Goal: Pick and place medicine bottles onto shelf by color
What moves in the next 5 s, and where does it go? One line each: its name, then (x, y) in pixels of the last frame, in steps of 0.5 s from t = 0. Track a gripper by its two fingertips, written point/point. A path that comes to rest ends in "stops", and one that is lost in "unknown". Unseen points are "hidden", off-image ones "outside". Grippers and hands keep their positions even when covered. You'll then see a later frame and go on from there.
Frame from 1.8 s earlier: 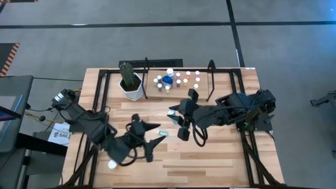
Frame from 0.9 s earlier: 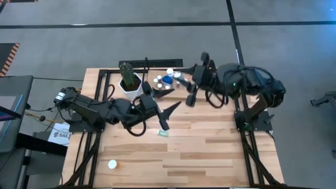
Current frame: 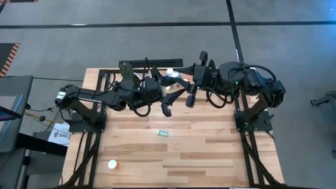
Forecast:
light blue bottle with white cap: (176, 77) (177, 82) (185, 87) (187, 94) (186, 109) (185, 113) (185, 113) (186, 112) (189, 105) (193, 98) hidden
robot's left gripper: (182, 80)/(186, 89) (184, 84)/(186, 89) (185, 90)/(186, 94) (185, 96)/(185, 100) (183, 110)/(183, 114) (182, 114)/(181, 118) (182, 114)/(182, 118) (182, 114)/(182, 118) (183, 108)/(183, 115) (180, 101)/(182, 112) (173, 92)/(177, 102)
robot's right gripper: (171, 76)/(174, 69) (172, 80)/(174, 73) (183, 87)/(185, 79) (191, 102)/(194, 89) (197, 111)/(197, 99) (187, 117)/(187, 104) (186, 117)/(186, 105) (186, 115)/(186, 107) (187, 111)/(187, 106) (196, 96)/(198, 91) (192, 93)/(194, 89)

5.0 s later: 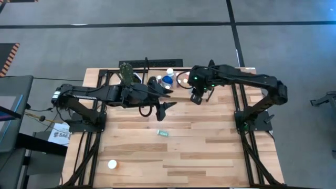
robot's left gripper: (173, 92)/(177, 102) (168, 77)/(173, 86) (166, 73)/(172, 81) (166, 73)/(171, 81) (166, 73)/(171, 81) (166, 73)/(171, 81) (164, 78)/(169, 86) (139, 107)/(146, 113) (123, 136)/(131, 140) (111, 159)/(121, 163) (107, 164)/(117, 167)
robot's right gripper: (192, 93)/(194, 89) (183, 92)/(185, 89) (176, 91)/(179, 88) (176, 92)/(178, 88) (177, 93)/(180, 89) (179, 93)/(181, 90) (184, 95)/(187, 91) (188, 99)/(191, 95) (188, 112)/(190, 106) (192, 121)/(192, 114) (190, 123)/(191, 116)

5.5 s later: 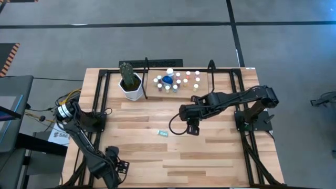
robot's left gripper: (110, 163)/(120, 165) (117, 163)/(123, 164) (136, 152)/(143, 154) (151, 124)/(157, 127) (153, 111)/(159, 114) (153, 113)/(158, 116) (159, 110)/(164, 114) (159, 105)/(165, 110) (137, 126)/(143, 133) (128, 125)/(134, 132) (125, 116)/(130, 124)
robot's right gripper: (188, 121)/(189, 115) (196, 120)/(197, 114) (205, 115)/(205, 109) (211, 115)/(211, 110) (205, 111)/(206, 106) (203, 105)/(205, 100) (203, 105)/(204, 100) (201, 105)/(203, 100) (188, 105)/(190, 100) (165, 116)/(168, 108) (160, 117)/(161, 108)

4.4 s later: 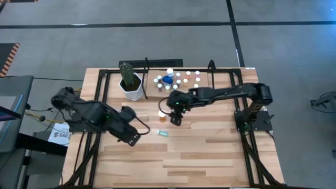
robot's left gripper: (129, 127)/(136, 134) (125, 117)/(130, 126) (127, 114)/(132, 122) stops
robot's right gripper: (169, 116)/(171, 109) (158, 116)/(160, 107) (160, 117)/(161, 108) (160, 116)/(161, 107) (159, 114)/(161, 106) (158, 114)/(160, 106) (159, 118)/(162, 109) (161, 120)/(162, 109) (161, 118)/(162, 107) (160, 118)/(161, 107) (161, 120)/(162, 110)

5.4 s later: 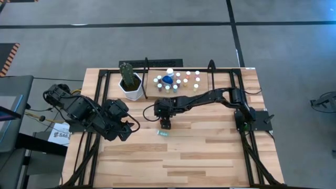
robot's left gripper: (128, 116)/(134, 124) (128, 116)/(134, 124) (128, 115)/(134, 123) (131, 111)/(137, 118) (137, 105)/(144, 110) (140, 101)/(148, 105) (142, 103)/(149, 107) stops
robot's right gripper: (160, 122)/(161, 112) (158, 120)/(158, 111) (162, 119)/(162, 113) (173, 106)/(173, 99) (184, 94)/(186, 88) (180, 95)/(182, 89) (181, 90)/(183, 84) (179, 93)/(182, 87) (180, 95)/(183, 88) (181, 92)/(184, 85) (181, 93)/(184, 85)

